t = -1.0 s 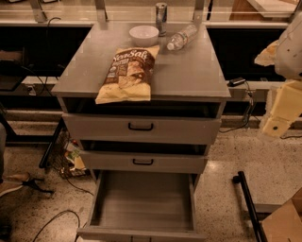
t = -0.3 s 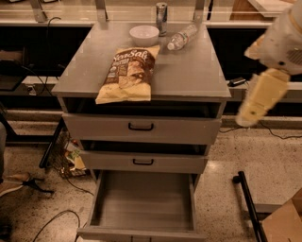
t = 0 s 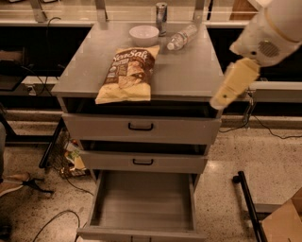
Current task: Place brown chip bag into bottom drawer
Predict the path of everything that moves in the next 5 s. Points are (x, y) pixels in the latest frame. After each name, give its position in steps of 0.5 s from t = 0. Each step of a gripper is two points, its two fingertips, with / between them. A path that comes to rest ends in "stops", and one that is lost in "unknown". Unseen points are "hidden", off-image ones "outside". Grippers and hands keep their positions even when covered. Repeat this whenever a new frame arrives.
brown chip bag: (129, 76) (129, 76) (129, 76) (129, 76) (129, 76) (129, 76) (128, 76) (124, 77) (132, 74) (139, 80) (152, 89)
robot gripper: (215, 106)/(214, 100) (193, 92)/(195, 87) (181, 83)/(183, 79) (149, 69)/(155, 67) (126, 64)/(135, 63) (115, 69)/(130, 70) (112, 74)/(133, 74) (121, 74)/(130, 75) (130, 68)/(134, 69) (139, 71)/(142, 72) (150, 79)/(153, 80)

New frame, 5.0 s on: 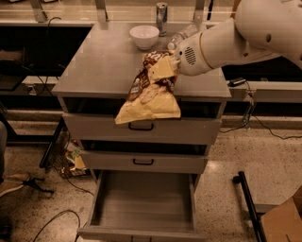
brown chip bag: (152, 89) (154, 119) (157, 144) (156, 165) (150, 180) (143, 197) (140, 204) (140, 206) (143, 205) (140, 207) (136, 210)
robot gripper: (150, 79)/(153, 80) (151, 107)/(155, 108) (152, 135)/(155, 136) (151, 160)/(154, 160) (145, 176)/(149, 177) (139, 193)/(142, 194) (138, 201)/(141, 202) (139, 203)/(142, 204) (143, 201)/(145, 202) (139, 203)/(142, 204) (136, 205)/(139, 207)

